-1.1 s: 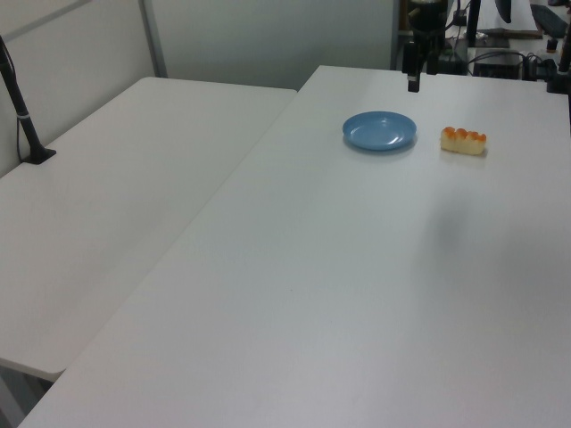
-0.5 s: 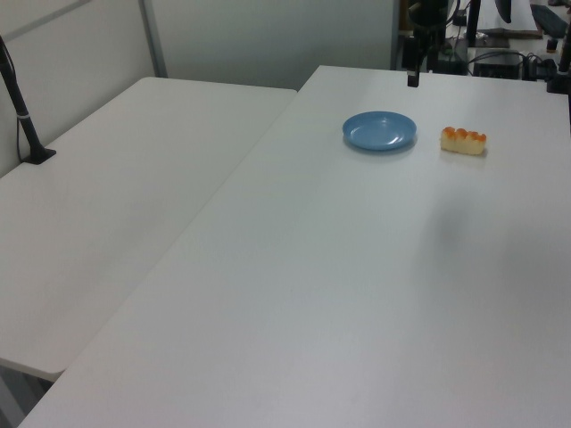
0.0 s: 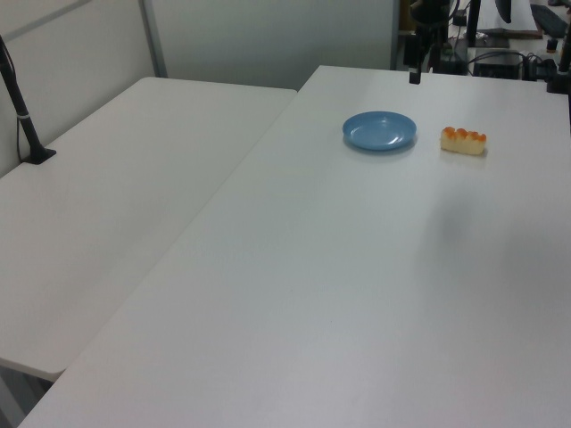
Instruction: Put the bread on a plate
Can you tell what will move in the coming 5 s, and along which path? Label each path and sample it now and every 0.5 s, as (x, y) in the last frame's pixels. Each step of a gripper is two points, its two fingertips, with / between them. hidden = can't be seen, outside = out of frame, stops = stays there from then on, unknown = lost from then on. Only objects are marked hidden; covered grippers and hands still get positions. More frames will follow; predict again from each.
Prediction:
bread roll: (463, 141) (463, 141) (463, 141) (463, 141) (463, 141) (463, 141) (464, 140) (450, 119) (428, 86) (392, 105) (378, 125)
gripper: (433, 70)/(415, 85) (458, 65)/(440, 79) (462, 103)/(447, 119) (473, 113)/(460, 131) (468, 127)/(456, 144) (465, 134)/(456, 147) (462, 142)/(461, 144) (458, 109)/(457, 111) (427, 83)/(426, 85) (387, 108)/(384, 110) (378, 126)/(372, 130)

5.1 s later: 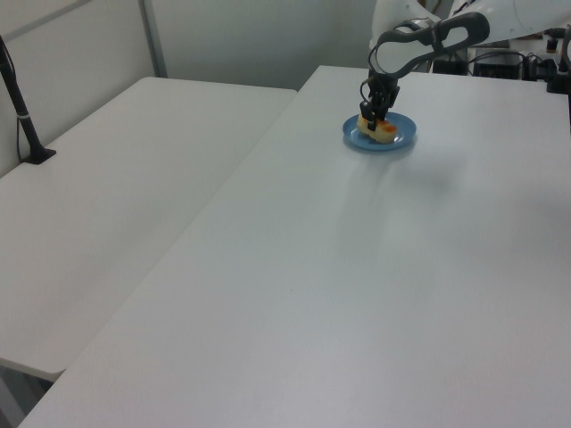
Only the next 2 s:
gripper: (379, 125)/(371, 131) (386, 95)/(365, 108) (418, 44)/(397, 54) (440, 47)/(421, 58) (440, 48)/(422, 60)

